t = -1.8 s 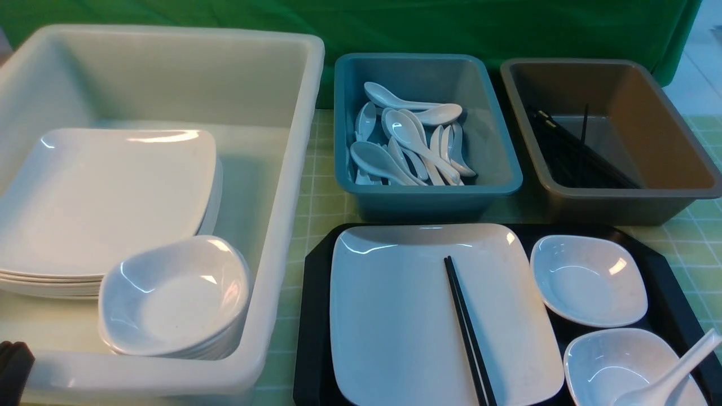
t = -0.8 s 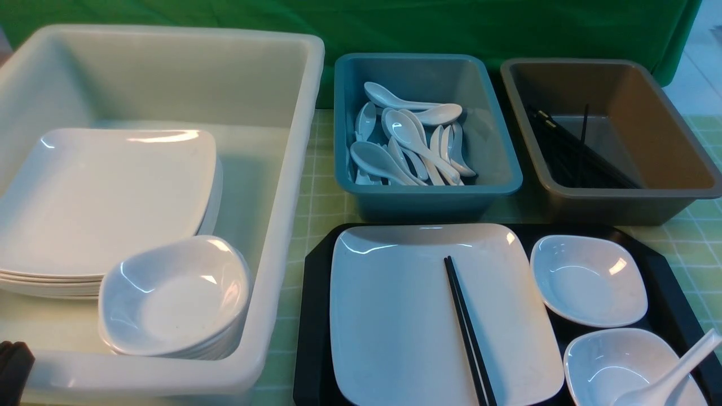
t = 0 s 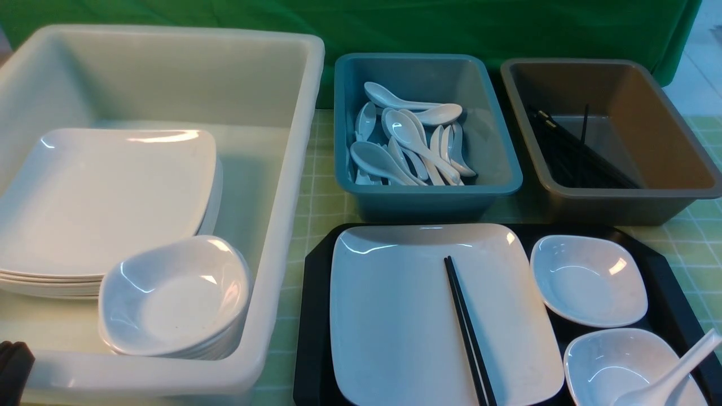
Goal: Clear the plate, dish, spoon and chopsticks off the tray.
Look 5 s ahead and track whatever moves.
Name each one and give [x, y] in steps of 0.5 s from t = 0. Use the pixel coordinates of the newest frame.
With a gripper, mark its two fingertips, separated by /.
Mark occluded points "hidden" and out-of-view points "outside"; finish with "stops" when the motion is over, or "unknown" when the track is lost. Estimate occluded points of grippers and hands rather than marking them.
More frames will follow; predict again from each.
pair of black chopsticks: [470, 336] [470, 336] [470, 336] [473, 337] [476, 339] [486, 330] [527, 279] [567, 175] [596, 120] [590, 152] [587, 156]
robot's right gripper: outside outside [561, 351]/[580, 345] [465, 359]/[504, 341] [472, 371]/[505, 360] [478, 365]/[487, 362] [518, 292]/[528, 287] [613, 33]/[623, 33] [579, 114]/[600, 113] [691, 126]/[692, 126] [699, 338]/outside

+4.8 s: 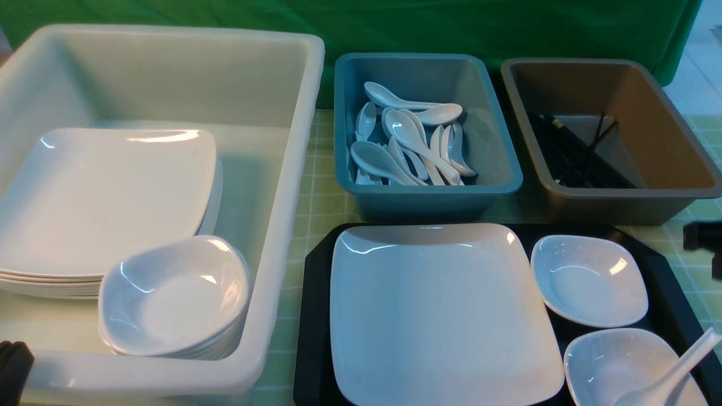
white soup spoon: [666, 381] [654, 390] [631, 383] [642, 383] [601, 327] [515, 230] [429, 132] [436, 136] [442, 140] stops
robot's right gripper: outside [667, 328]/[708, 343] [654, 331]/[694, 345] [641, 322]/[663, 330] [668, 287]/[670, 288] [573, 37]/[575, 38] [419, 70]/[438, 72] [503, 64]/[512, 61] [676, 163]/[678, 163] outside outside

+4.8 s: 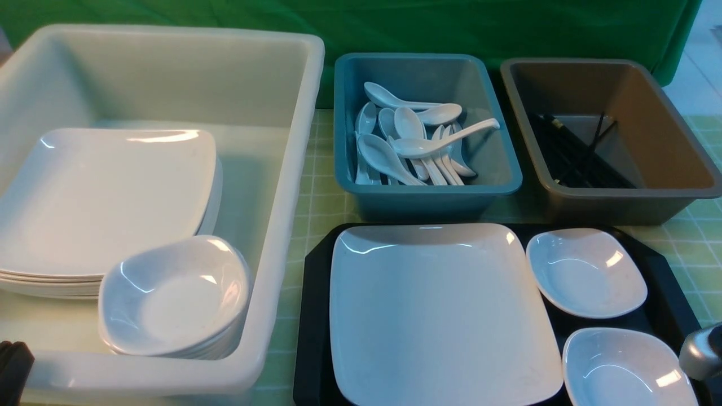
small white dish: [631, 376] [631, 376] [631, 376] [631, 376] [643, 375] [629, 356] [356, 274] [175, 289] [161, 300] [169, 288] [169, 288]
robot's right gripper: outside outside outside outside/[604, 403] outside [672, 389]/[675, 386] [462, 207]/[463, 203] [222, 320]/[221, 315] [199, 321]/[193, 310] [203, 303]/[187, 267] [433, 137]/[435, 124]

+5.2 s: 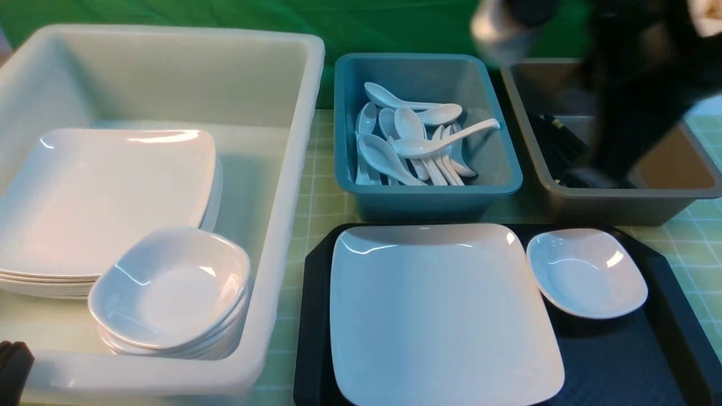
small white dish: [588, 273] [588, 273] [591, 272] [594, 238] [499, 221] [257, 272] [158, 293] [170, 283] stops
robot's right gripper: [572, 101]/[574, 97] [619, 286]/[640, 269] [575, 332]/[585, 302] [588, 305]/[591, 297] [461, 175]/[463, 172] [181, 327]/[180, 322] [175, 351]/[165, 322] [183, 298]/[170, 255] [539, 220]/[540, 217] [703, 381]/[703, 380] outside

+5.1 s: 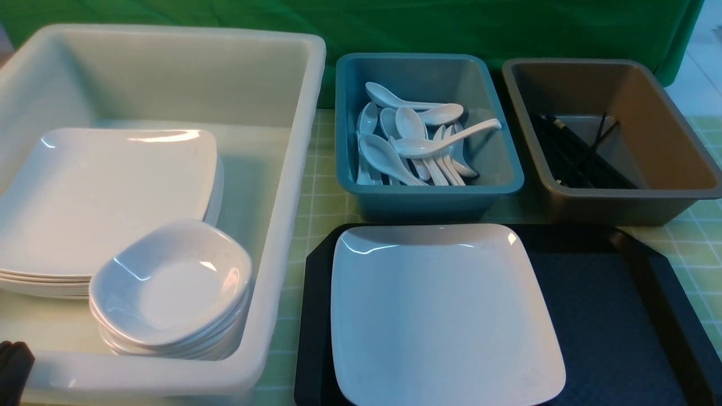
large white square plate: [443, 315] [443, 315] [443, 315] [443, 315] [443, 315] [426, 306] [426, 330] [472, 330] [517, 296] [552, 238] [467, 92]
robot's right gripper: outside outside [630, 307]/[630, 307] [594, 378]/[609, 378] [549, 360]/[576, 362] [514, 357]/[536, 356] [534, 357]/[542, 355] [596, 328]/[602, 326] [640, 278]/[642, 277] [673, 203]/[676, 203] outside

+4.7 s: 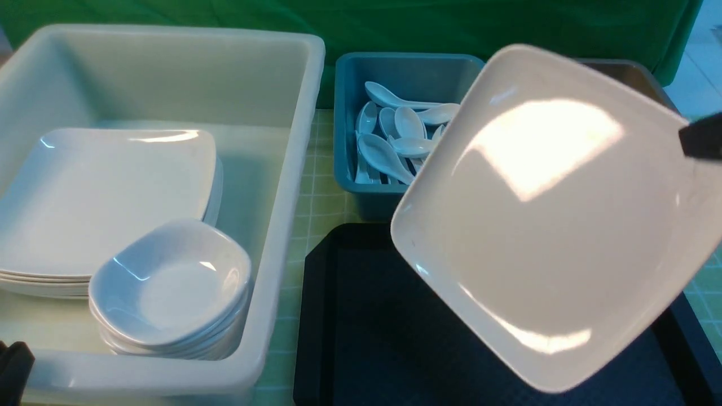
large white square plate: [566, 214] [380, 44] [153, 28] [110, 76] [95, 106] [82, 129] [84, 130] [115, 159] [113, 180] [111, 202] [111, 202]
robot's right gripper: [695, 136]/[697, 136] outside outside [226, 28]/[229, 29] [219, 71]/[222, 71] [167, 76]/[170, 76] [175, 90]/[179, 90] [223, 97]/[226, 96] [214, 108]/[225, 106] [187, 125]/[206, 119] [235, 128]/[236, 127]

